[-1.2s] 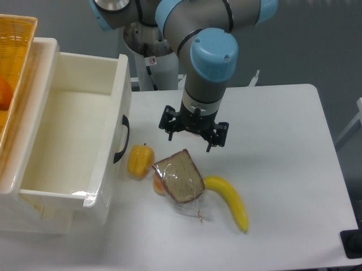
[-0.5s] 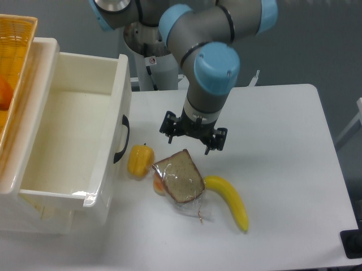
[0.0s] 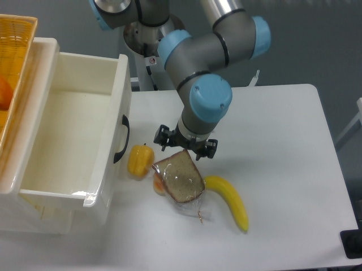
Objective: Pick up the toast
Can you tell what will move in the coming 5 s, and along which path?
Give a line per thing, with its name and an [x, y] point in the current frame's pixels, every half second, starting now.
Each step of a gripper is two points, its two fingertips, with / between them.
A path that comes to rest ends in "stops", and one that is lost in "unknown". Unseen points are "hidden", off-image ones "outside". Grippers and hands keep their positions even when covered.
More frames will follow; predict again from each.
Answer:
gripper: [195, 157]/[164, 148] [200, 169]/[169, 163] [204, 173]/[174, 171] [203, 165]/[174, 167] [210, 163]/[183, 166] [208, 164]/[180, 168] [204, 166]/[177, 169] [201, 167]/[174, 170] [199, 168]/[172, 171] [195, 168]/[173, 171] [187, 168]/[179, 169]

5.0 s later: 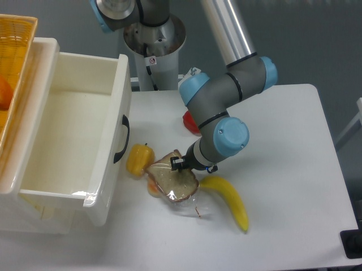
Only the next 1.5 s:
toast slice in clear plastic bag: [174, 177] [173, 173] [177, 169] [182, 167]
gripper: [187, 168]/[179, 169] [183, 161]/[183, 162] [188, 155]/[188, 155] [197, 146]/[197, 146]

